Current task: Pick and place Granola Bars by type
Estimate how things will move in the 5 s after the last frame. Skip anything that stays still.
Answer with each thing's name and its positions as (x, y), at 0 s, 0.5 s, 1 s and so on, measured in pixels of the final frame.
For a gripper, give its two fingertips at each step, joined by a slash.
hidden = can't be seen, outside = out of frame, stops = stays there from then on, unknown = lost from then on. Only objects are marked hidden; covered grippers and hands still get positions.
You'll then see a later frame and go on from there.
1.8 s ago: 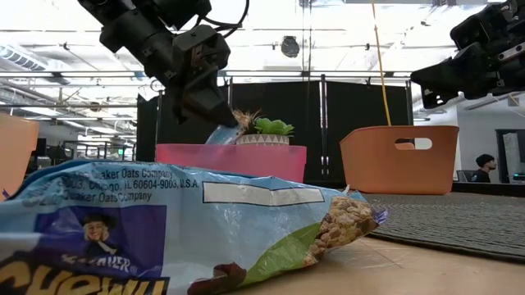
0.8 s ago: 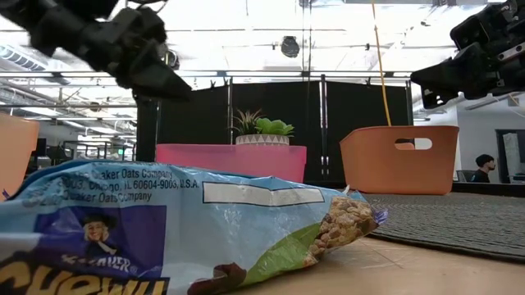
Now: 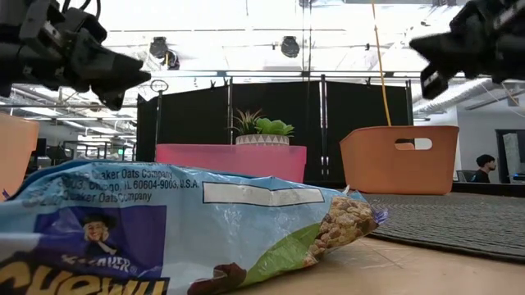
blue Quaker Chewy granola bar: (164, 229) (164, 229) (164, 229) (164, 229) (164, 229) (160, 227) (205, 137) (214, 57) (176, 23) (176, 23) (183, 20)
robot's left gripper: (150, 74)/(143, 64) (145, 70)/(136, 61) (145, 72)/(136, 62) (146, 71)/(136, 62) (145, 79)/(136, 70) (143, 88)/(135, 78) (143, 90)/(134, 80) (142, 94)/(134, 84) (136, 48)/(123, 38) (125, 17)/(110, 11) (174, 6)/outside
robot's right gripper: (411, 49)/(411, 49) (412, 31)/(412, 31) (395, 46)/(395, 46) (363, 5)/(363, 5) (320, 94)/(320, 94) (365, 103)/(326, 120) (336, 170)/(306, 168) (292, 61)/(288, 64) (217, 46)/(217, 47) (210, 54)/(210, 55) (210, 52)/(210, 53)

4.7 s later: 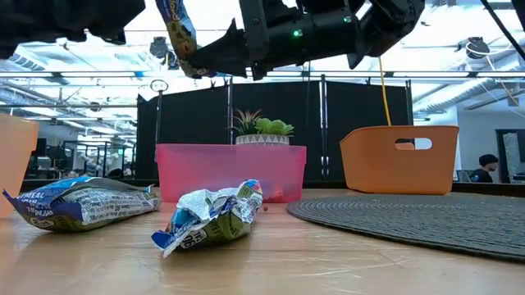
blue Quaker Chewy granola bar: (176, 21) (188, 20) (189, 20) (151, 16) (114, 12) (72, 10) hidden hidden hidden hidden hidden
robot's left gripper: (142, 4)/outside (187, 5)/(176, 0) (192, 5)/(187, 3) outside outside outside outside outside outside outside outside
robot's right gripper: (210, 53)/(210, 54) (209, 52)/(210, 53) (210, 54)/(210, 54) (209, 55)/(211, 57) (258, 56)/(264, 65) (353, 59)/(350, 72) (364, 53)/(361, 65) (364, 51)/(360, 63) (364, 53)/(361, 66) (364, 55)/(361, 67) (379, 33)/(365, 56)

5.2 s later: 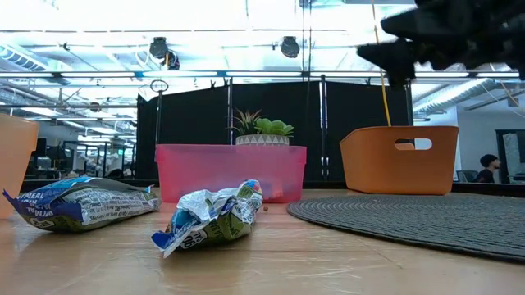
crumpled blue and white granola bar: (212, 216) (212, 216) (212, 216) (212, 217) (212, 218) (210, 221) (210, 221) (210, 221) (206, 218) (217, 175) (218, 90)
robot's left gripper: outside outside outside outside outside outside outside outside outside outside (71, 77)/(67, 74)
robot's right gripper: (372, 17)/(356, 39) (303, 104)/(295, 118) (282, 138)/(281, 150) (260, 155)/(261, 164) (267, 171)/(267, 172) (259, 153)/(258, 157) (253, 147)/(252, 158) (245, 133)/(245, 147) (213, 168)/(217, 174) (216, 146)/(216, 147) (233, 6)/(233, 6)

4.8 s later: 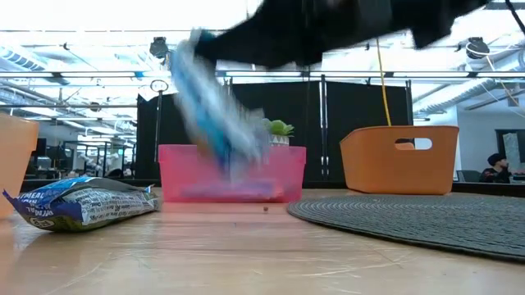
crumpled blue and white granola bar: (215, 108) (221, 64) (236, 57) (248, 38) (244, 31) (227, 39) (234, 41) (246, 43) (249, 49) (244, 55) (208, 50)
robot's left gripper: outside (155, 39)/(159, 33) (195, 33)/(199, 28) (175, 46)/(175, 46) (173, 1)/outside (221, 7)/outside (230, 23)/outside (230, 26)/outside (228, 15)/(226, 5) (227, 12)/(227, 11) (216, 5)/(216, 5)
robot's right gripper: (222, 37)/(222, 37) (237, 13)/(237, 13) (251, 6)/(251, 6) outside outside outside outside (251, 0)/(251, 0) (251, 3)/(251, 3) (252, 8)/(252, 10) (286, 20)/(291, 21)

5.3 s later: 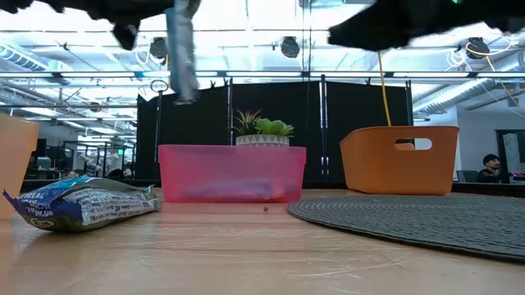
crumpled blue and white granola bar: (182, 46) (57, 11) hidden hidden hidden hidden hidden hidden hidden hidden hidden
blue oatmeal raisin granola bar: (84, 204) (84, 204) (84, 204) (84, 204) (84, 204) (84, 204) (84, 204) (84, 204) (84, 204) (84, 204) (152, 201)
robot's left gripper: (179, 3)/(179, 3) outside outside outside outside outside (51, 44)/(50, 44) (62, 34)/(61, 34) (84, 23)/(83, 22) (101, 33)/(98, 31) (107, 48)/(102, 45)
robot's right gripper: (334, 28)/(335, 36) (365, 24)/(364, 37) (365, 27)/(364, 40) (365, 32)/(363, 44) (365, 33)/(363, 45) (367, 19)/(358, 39) outside/(312, 16) (235, 25)/(232, 42) (170, 56)/(170, 57) (134, 124)/(134, 124) (184, 166)/(184, 166)

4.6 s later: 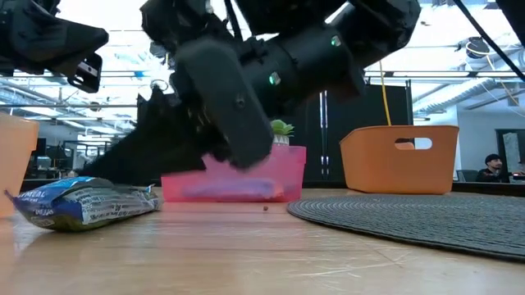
blue oatmeal raisin granola bar: (84, 204) (169, 200) (219, 203) (235, 187) (219, 179) (200, 195) (195, 198) (182, 197) (180, 197) (168, 178) (150, 148)
robot's left gripper: (104, 35)/(102, 34) (106, 48)/(102, 45) (106, 53)/(102, 50) (107, 60)/(103, 57) (107, 61)/(103, 57) (109, 66)/(104, 63) (109, 66)/(104, 63) (109, 67)/(104, 64) (109, 68)/(104, 65) stops
robot's right gripper: (136, 143)/(136, 143) (201, 164)/(201, 164) (254, 157)/(254, 157) (269, 144)/(259, 144) (297, 177)/(269, 168) (330, 201)/(312, 193) (278, 160)/(275, 153) (237, 130)/(237, 132) (218, 158)/(223, 156) (222, 171)/(224, 170) (222, 169)/(223, 169)

